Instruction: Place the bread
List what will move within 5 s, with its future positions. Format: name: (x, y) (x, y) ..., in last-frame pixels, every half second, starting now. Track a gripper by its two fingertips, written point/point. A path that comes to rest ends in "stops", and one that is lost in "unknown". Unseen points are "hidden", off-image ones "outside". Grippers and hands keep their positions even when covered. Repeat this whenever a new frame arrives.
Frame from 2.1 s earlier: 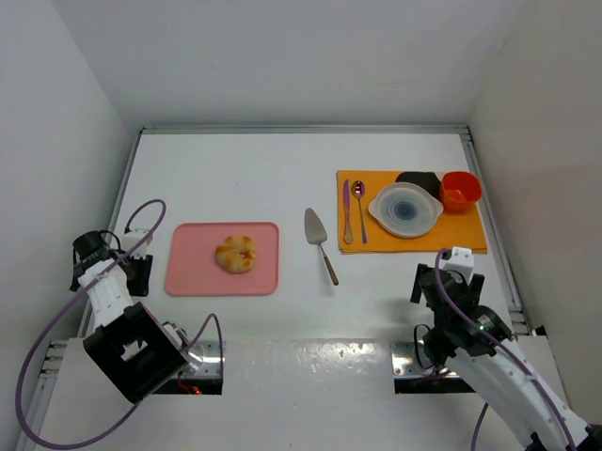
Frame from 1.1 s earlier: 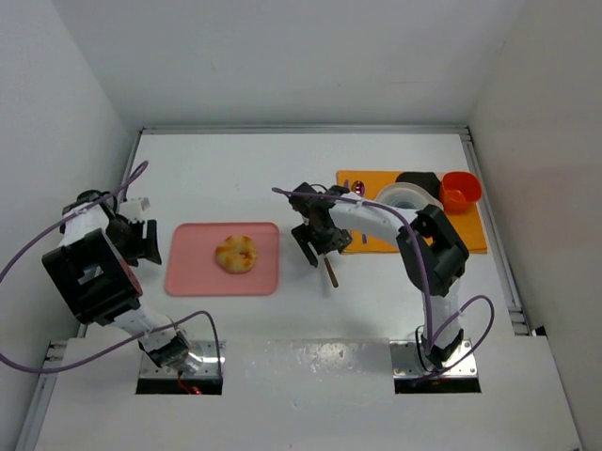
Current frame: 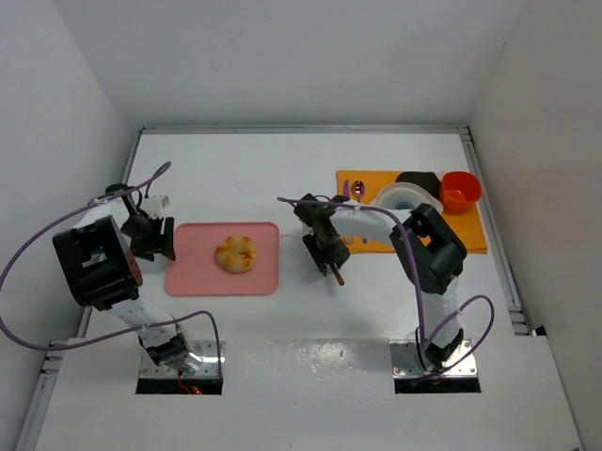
round bread roll: (236, 254) (236, 254) (236, 254) (236, 254) (237, 256) (232, 264) (227, 271) (226, 273) (221, 277) (202, 264) (197, 255)
cake server with wooden handle: (321, 243) (314, 235) (304, 223) hidden (256, 256) (259, 263) (262, 269) (259, 271) (250, 277) (228, 271) (220, 265)
left gripper: (174, 260)/(152, 260) (176, 262)/(155, 262) (178, 264)/(158, 264) (178, 265)/(162, 265) (176, 266)/(170, 266) (179, 267)/(173, 266) stops
right gripper: (325, 275)/(339, 268) (322, 264)/(333, 257) (319, 250)/(327, 243) (291, 251)/(296, 245) (283, 261)/(285, 254) (284, 270)/(284, 263) (287, 276)/(287, 268) (285, 279)/(285, 271) (278, 286)/(278, 279) (256, 283)/(259, 276) (246, 282)/(249, 274)

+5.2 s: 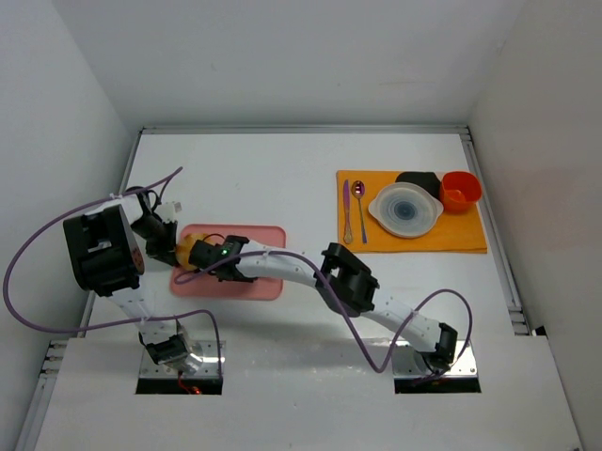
round bread roll: (195, 252) (214, 237) (279, 195) (380, 186) hidden hidden hidden hidden (404, 210) stops
cake server with wooden handle: (216, 262) (236, 255) (298, 221) (388, 211) (407, 219) hidden hidden (362, 211) (313, 232) stops
right gripper: (242, 281)/(245, 273) (259, 285)/(264, 278) (317, 260)/(325, 255) (395, 248)/(405, 244) (416, 249)/(426, 243) (421, 248)/(430, 241) (417, 245)/(426, 239) (370, 245)/(380, 240) (322, 259)/(332, 255) (309, 262)/(334, 254) (335, 295)/(370, 281)

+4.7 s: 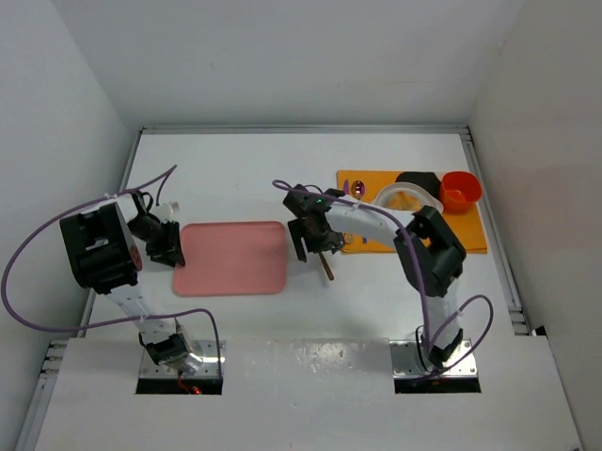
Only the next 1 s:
right gripper: (304, 261)/(340, 250) (360, 322)/(394, 305) (356, 341)/(384, 320)

